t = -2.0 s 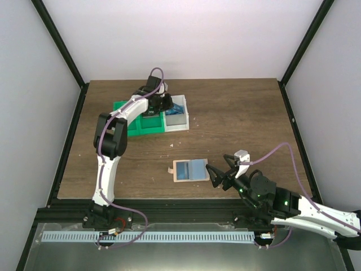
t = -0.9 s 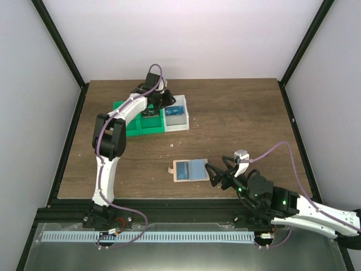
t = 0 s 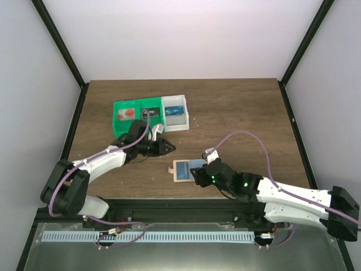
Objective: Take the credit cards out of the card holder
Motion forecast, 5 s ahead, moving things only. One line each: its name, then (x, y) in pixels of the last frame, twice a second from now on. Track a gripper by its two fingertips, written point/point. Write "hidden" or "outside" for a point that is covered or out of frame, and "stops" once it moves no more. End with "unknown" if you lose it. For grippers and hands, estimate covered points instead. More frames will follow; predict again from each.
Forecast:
blue credit card: (182, 171) (182, 171) (182, 171) (182, 171) (182, 171) (182, 171) (182, 171) (185, 170) (190, 171) (192, 170) (195, 171)
robot's left gripper: (174, 148)/(177, 147) (180, 161)/(184, 160) (178, 168)/(182, 166) (178, 168)/(182, 166) (178, 168)/(182, 166) (178, 168)/(182, 166) (180, 167)/(183, 165) (183, 167)/(186, 165) (190, 171)/(193, 168) (193, 168)/(196, 165) (199, 168)/(202, 166)
robot's right gripper: (191, 169)/(202, 165) (189, 170)/(194, 169) (186, 171)/(189, 170) (185, 170)/(188, 169) (187, 170)/(190, 170) (189, 171)/(189, 171) (189, 171)/(189, 171) (190, 172)/(190, 171) (192, 172)/(193, 172) (199, 164)/(201, 164) (207, 162)/(210, 162)

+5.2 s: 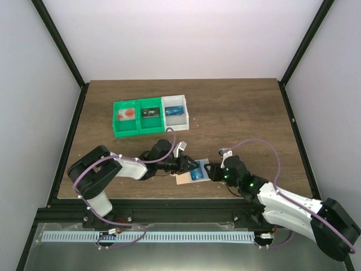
blue credit card: (196, 171) (194, 171) (191, 171) (191, 171) (191, 172) (191, 172) (191, 172) (190, 172) (184, 171) (179, 170) (182, 173)
robot's left gripper: (197, 167)/(201, 165) (187, 169)/(191, 167) (184, 168)/(187, 167) (184, 170)/(187, 168) (186, 171)/(188, 170) (188, 172)/(190, 171) (189, 172)/(190, 172) (190, 172)/(190, 172) (182, 171)/(182, 171) (179, 167)/(179, 167) (181, 172)/(181, 172)
robot's right gripper: (205, 165)/(211, 165) (204, 170)/(210, 169) (202, 172)/(204, 172) (199, 166)/(202, 166) (198, 172)/(198, 172) (198, 172)/(198, 172) (198, 172)/(198, 172) (198, 172)/(198, 172) (198, 172)/(198, 172) (194, 165)/(197, 165) (190, 162)/(196, 156)

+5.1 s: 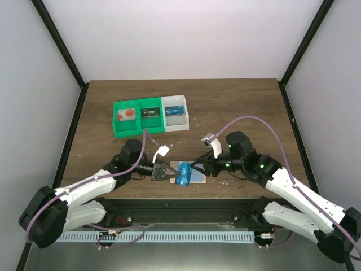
blue credit card: (183, 174) (183, 175) (183, 177) (183, 173) (180, 157) (177, 131) (174, 116) (173, 108) stops
robot's left gripper: (181, 174)/(181, 174) (180, 177)/(180, 177) (180, 177)/(180, 177) (181, 174)/(180, 177) (163, 143)/(176, 150) (140, 136)/(160, 140) (133, 136)/(153, 140) (135, 138)/(154, 142) stops
robot's right gripper: (191, 164)/(196, 160) (188, 169)/(192, 165) (185, 169)/(186, 167) (185, 166)/(185, 166) (184, 149)/(184, 149) (182, 126)/(182, 126) (179, 106)/(179, 106) (178, 104)/(178, 104) (175, 107)/(175, 107) stops

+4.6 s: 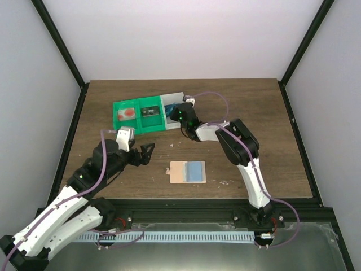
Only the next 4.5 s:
blue credit card: (171, 110) (171, 110) (172, 107) (170, 101) (171, 104) stops
robot's left gripper: (136, 139)/(155, 144) (137, 139)/(156, 144) (138, 139)/(157, 144) (138, 139)/(157, 144) (138, 139)/(156, 144) (138, 139)/(156, 144) (138, 139)/(157, 144) (135, 136)/(154, 140) (133, 133)/(151, 135) (133, 132)/(150, 135)
robot's right gripper: (174, 106)/(174, 106) (175, 105)/(175, 105) (177, 102)/(177, 102) (173, 95)/(173, 95) (173, 94)/(173, 94) (170, 95)/(172, 95) (170, 100)/(177, 100) (183, 123)/(199, 121) (205, 128)/(223, 127) (213, 131)/(231, 132)

